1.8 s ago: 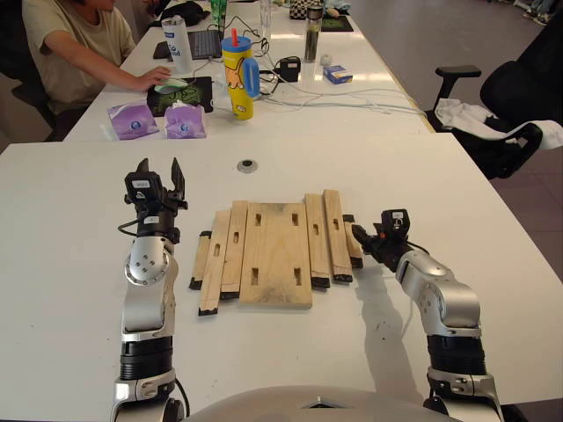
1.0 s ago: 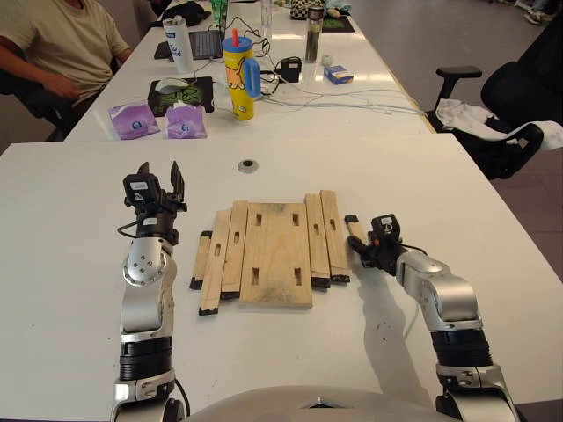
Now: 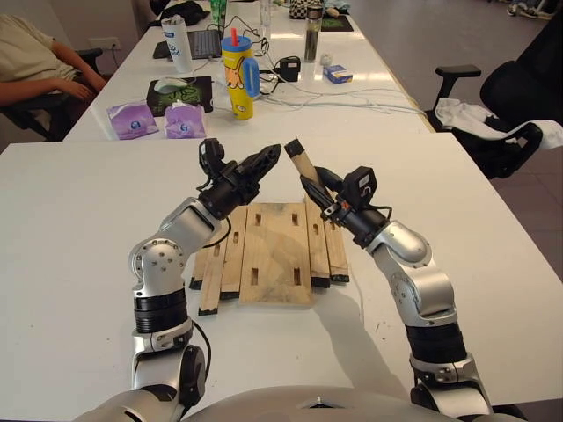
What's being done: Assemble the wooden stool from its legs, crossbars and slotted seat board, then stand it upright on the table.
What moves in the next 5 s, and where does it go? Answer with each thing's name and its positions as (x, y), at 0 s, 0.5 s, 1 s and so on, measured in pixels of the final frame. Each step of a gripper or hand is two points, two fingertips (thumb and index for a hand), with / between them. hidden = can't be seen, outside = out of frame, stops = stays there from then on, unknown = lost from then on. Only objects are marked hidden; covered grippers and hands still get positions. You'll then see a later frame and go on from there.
short wooden crossbar: (311, 173) (296, 180) (263, 181) (232, 195) (213, 220) (214, 221) (212, 215) (210, 215) (208, 218) (197, 219) (205, 219)
long wooden leg: (235, 249) (235, 249) (235, 249) (235, 249) (235, 249) (234, 247) (227, 247) (221, 247) (218, 247) (213, 247) (213, 248)
long wooden leg: (216, 262) (216, 262) (216, 262) (216, 262) (216, 262) (214, 262) (207, 262) (202, 262) (198, 262) (193, 263) (193, 263)
short wooden crossbar: (201, 260) (201, 260) (201, 260) (201, 260) (201, 260) (200, 260) hidden hidden hidden (179, 260) hidden
left gripper: (274, 146)/(281, 145) (278, 144)/(290, 147) (241, 146)/(252, 148) (206, 164)/(216, 165) (186, 196)/(194, 196) (190, 198)/(198, 198) (196, 192)/(205, 193) (200, 194)/(209, 194) (201, 203)/(211, 202) (197, 219)/(209, 216) (194, 193)/(214, 191)
right gripper: (300, 176)/(315, 166) (284, 183)/(298, 171) (298, 189)/(313, 180) (313, 194)/(327, 187) (322, 196)/(336, 190) (317, 197)/(331, 191) (314, 200)/(328, 194) (314, 201)/(329, 195) (315, 199)/(329, 192) (313, 197)/(327, 191) (310, 197)/(324, 191)
hand on the left: (89, 91)/(94, 98) (55, 98)/(60, 107) (50, 97)/(55, 106) (48, 96)/(53, 105) stops
hand on the right: (103, 83)/(101, 91) (90, 95)/(88, 105) (87, 97)/(86, 108) (87, 96)/(87, 107) (80, 81)/(81, 91) (72, 71)/(76, 82) (72, 76)/(76, 87) stops

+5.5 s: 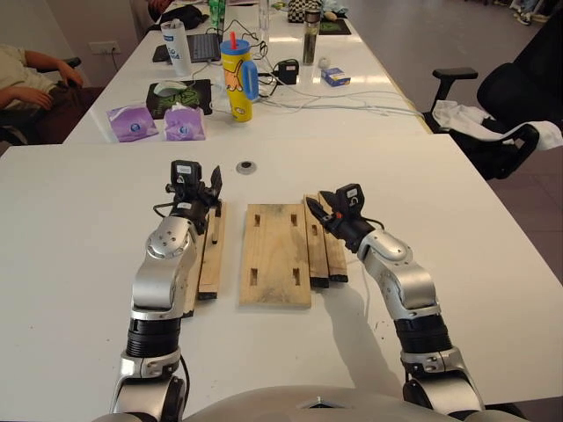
short wooden crossbar: (214, 220) (209, 219) (208, 218) (208, 218) (208, 218) (208, 217) (211, 213) (223, 150) (252, 127) (281, 121) (288, 126)
long wooden leg: (213, 249) (212, 247) (212, 246) (212, 246) (212, 246) (213, 245) (217, 240) (233, 177) (277, 160) (317, 161) (323, 168)
left gripper: (191, 166)/(218, 165) (174, 163)/(202, 162) (174, 141)/(204, 139) (181, 144)/(210, 142) (185, 172)/(212, 171) (191, 195)/(214, 195) (203, 197)/(214, 196) (210, 136)/(219, 135) (239, 111)/(248, 112) (268, 101)/(277, 104) (274, 103)/(283, 106)
right gripper: (306, 197)/(320, 191) (306, 197)/(320, 191) (306, 197)/(320, 191) (305, 201)/(320, 195) (304, 209)/(318, 202) (303, 215)/(317, 208) (298, 218)/(312, 210) (307, 189)/(325, 184) (335, 154)/(333, 161) (358, 128)/(337, 145) (350, 133)/(334, 143)
hand on the left: (48, 97)/(51, 105) (49, 95)/(52, 104) (49, 94)/(53, 103) outside outside outside (63, 63)/(60, 72) (80, 81)/(77, 91) (81, 55)/(77, 66) (78, 23)/(72, 36) (79, 20)/(73, 33)
hand on the right: (74, 76)/(78, 87) (76, 74)/(80, 85) (77, 73)/(82, 84) outside outside outside (111, 36)/(116, 44) (119, 35)/(124, 45) (119, 22)/(123, 32) (115, 9)/(119, 18) (109, 5)/(113, 13)

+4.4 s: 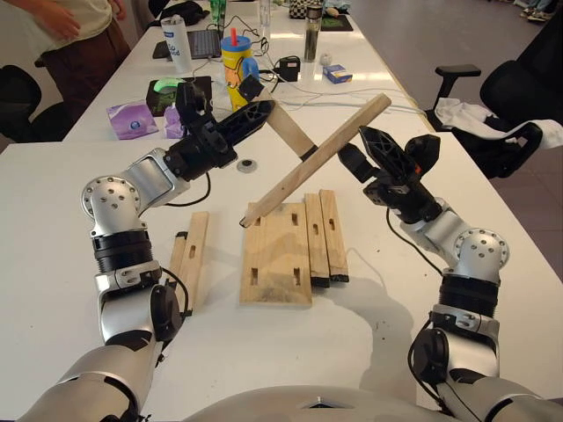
short wooden crossbar: (280, 120) (286, 125) (293, 131) (321, 140) (342, 135) (313, 167) (293, 192) (277, 213) (261, 234) (257, 226) (252, 218)
long wooden leg: (316, 160) (322, 167) (327, 173) (360, 178) (382, 168) (359, 186) (339, 201) (322, 214) (305, 227) (300, 218) (294, 209)
slotted wooden seat board: (276, 254) (276, 254) (276, 254) (276, 254) (276, 254) (276, 250) (274, 246) (272, 243) (270, 240) (264, 234) (258, 228)
left gripper: (267, 101)/(275, 104) (273, 103)/(282, 106) (279, 105)/(289, 108) (228, 132)/(237, 133) (275, 253)/(278, 281) (283, 271)/(285, 304) (280, 266)/(283, 297) (278, 262)/(282, 292) (276, 258)/(281, 288) (271, 252)/(280, 279) (265, 246)/(278, 270)
right gripper: (360, 127)/(338, 145) (351, 132)/(335, 144) (343, 137)/(332, 142) (373, 144)/(362, 148) (392, 135)/(382, 140) (356, 165)/(352, 159) (332, 191)/(329, 178) (313, 213)/(310, 195) (295, 236)/(291, 213) (312, 230)/(318, 215) (328, 225)/(345, 216)
hand on the left: (78, 24)/(72, 37) (79, 21)/(73, 34) (80, 18)/(74, 31) (76, 10)/(72, 22) (80, 12)/(76, 25) (85, 16)/(80, 30) (71, 21)/(66, 33) (53, 26)/(48, 36) (34, 31)/(29, 40) (31, 30)/(26, 39) (28, 29)/(23, 38)
hand on the right: (116, 10)/(121, 19) (110, 6)/(114, 14) (105, 2)/(107, 9) outside (103, 1)/(106, 7) (105, 3)/(108, 10) outside outside outside outside outside

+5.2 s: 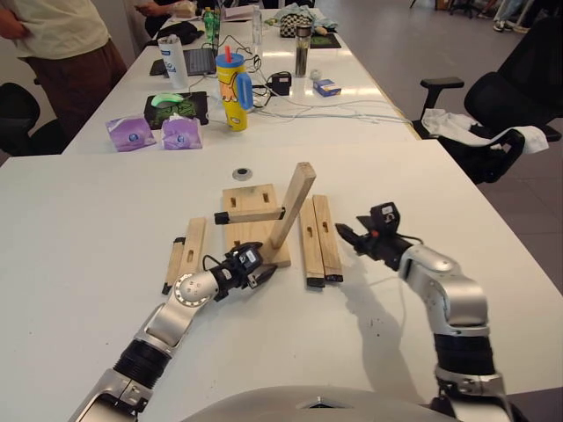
short wooden crossbar: (251, 215) (251, 215) (252, 215) (255, 212) (253, 210) (251, 209) (251, 209) (251, 209) (252, 209) (252, 208) (262, 204)
long wooden leg: (292, 206) (292, 205) (293, 205) (296, 203) (296, 200) (295, 199) (295, 199) (295, 199) (296, 198) (296, 198) (304, 191)
long wooden leg: (311, 242) (311, 241) (311, 239) (313, 237) (333, 141) (312, 114) (289, 178) (288, 206) (226, 204) (164, 203) (167, 201)
long wooden leg: (327, 238) (332, 237) (338, 237) (341, 236) stops
slotted wooden seat board: (255, 226) (255, 226) (255, 226) (258, 224) (257, 221) (256, 220) (256, 220) (256, 220) (257, 219) (258, 219) (261, 216)
left gripper: (263, 244)/(277, 266) (263, 244)/(278, 266) (264, 244)/(278, 266) (267, 241)/(280, 264) (266, 229)/(281, 254) (270, 193)/(285, 223) (265, 161)/(288, 179) (264, 164)/(268, 176) (205, 169)/(209, 179) (146, 173)/(151, 182) (153, 174)/(159, 184)
right gripper: (335, 223)/(356, 217) (318, 234)/(339, 228) (302, 245)/(322, 238) (303, 243)/(320, 238) (323, 160)/(346, 159) (315, 148)/(336, 139) (307, 211)/(318, 191) (310, 235)/(318, 214) (279, 242)/(292, 226) (249, 249)/(266, 237) (254, 243)/(274, 234)
hand on the left: (27, 29)/(22, 38) (38, 33)/(34, 43) (50, 38)/(46, 48) (35, 26)/(32, 34) outside outside outside outside outside outside outside

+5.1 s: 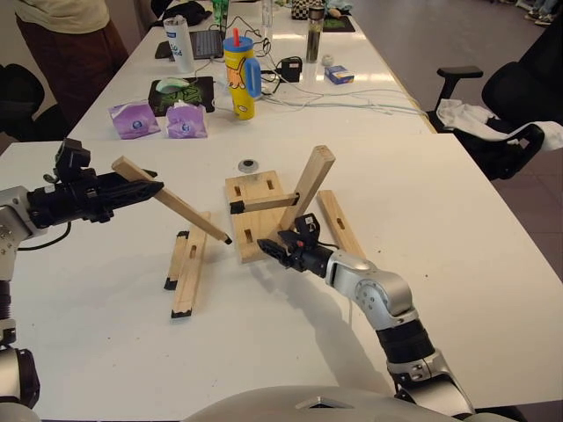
short wooden crossbar: (264, 203) (263, 204) (262, 204) (269, 201) (280, 197) (285, 193) (287, 190) stops
long wooden leg: (306, 190) (305, 190) (304, 191) (310, 192) (320, 184) (324, 176) stops
long wooden leg: (172, 200) (194, 203) (209, 201) (224, 204) (241, 198) (248, 194) (250, 191) (250, 189) (249, 187) stops
long wooden leg: (343, 235) (343, 235) (343, 235) (345, 236) (347, 237) (346, 236) (344, 234) (343, 232) (342, 229) (340, 225) (337, 223)
slotted wooden seat board: (262, 215) (261, 216) (262, 216) (268, 217) (278, 214) (282, 209) (283, 207) (281, 205) (280, 204) stops
left gripper: (157, 174)/(164, 185) (182, 177)/(188, 190) (204, 175)/(209, 194) (223, 181)/(228, 203) (243, 174)/(247, 193) (253, 170)/(257, 188) (255, 171)/(259, 190) (252, 176)/(257, 195) (240, 173)/(247, 192) (214, 135)/(228, 152) (261, 100)/(283, 116)
right gripper: (257, 241)/(278, 232) (255, 245)/(275, 233) (251, 253)/(270, 238) (254, 259)/(271, 243) (258, 249)/(274, 236) (260, 195)/(276, 184) (265, 186)/(280, 177) (272, 208)/(286, 201) (277, 225)/(291, 219) (275, 223)/(288, 216) (272, 223)/(285, 216)
hand on the left: outside (11, 18)/(7, 26) outside (90, 31)/(85, 43) (129, 24)/(125, 36) (121, 15)/(118, 25) (96, 11)/(93, 20) (59, 11)/(55, 18) (29, 11)/(26, 17) outside outside
hand on the right: outside outside outside outside outside outside outside outside (115, 33)/(119, 41) (112, 44)/(116, 53) (102, 51)/(107, 59)

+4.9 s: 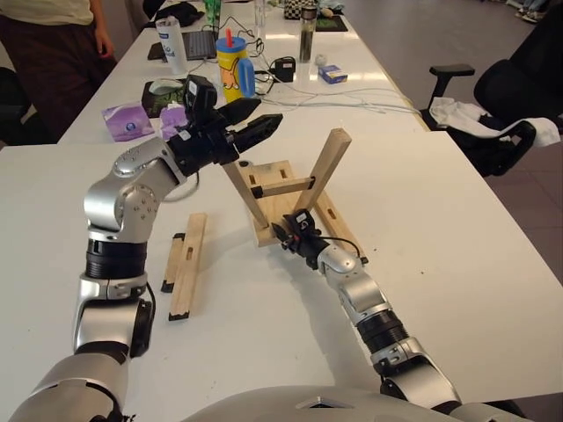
short wooden crossbar: (283, 187) (286, 190) (288, 190) (282, 192) (269, 194) (261, 198) (250, 205) (239, 210) (231, 204) (225, 191) (221, 183)
long wooden leg: (323, 172) (326, 177) (328, 177) (323, 180) (312, 184) (303, 191) (288, 206) (272, 218) (250, 218) (223, 208) (207, 202)
long wooden leg: (244, 187) (247, 190) (249, 189) (242, 190) (227, 191) (219, 191) (208, 190) (202, 188) (206, 178) (219, 163) (226, 154)
slotted wooden seat board: (276, 203) (279, 205) (280, 204) (277, 205) (269, 206) (265, 209) (264, 216) (265, 223) (266, 226) stops
left gripper: (261, 100)/(283, 116) outside outside (163, 107)/(197, 114) (204, 230)/(219, 245) (229, 247)/(239, 264) (212, 241)/(223, 260) (229, 262)/(238, 282) (235, 264)/(245, 285) (234, 255)/(248, 274) (234, 249)/(250, 268)
right gripper: (272, 223)/(285, 215) (273, 224)/(285, 216) (273, 223)/(285, 216) (268, 221)/(280, 213) (293, 202)/(305, 192) (316, 178)/(326, 165) (285, 183)/(293, 169) (302, 196)/(309, 183) (305, 212)/(311, 199) (300, 231)/(304, 216) (296, 242)/(300, 226)
hand on the left: outside outside outside outside outside outside (30, 3)/(24, 9) (43, 3)/(37, 11) (49, 4)/(42, 13) (50, 6)/(43, 16) (51, 8)/(43, 18)
hand on the right: (102, 51)/(107, 59) outside outside (110, 45)/(116, 53) (113, 46)/(118, 54) (113, 43)/(118, 52) (111, 33)/(116, 40) (95, 11)/(100, 16) outside outside outside

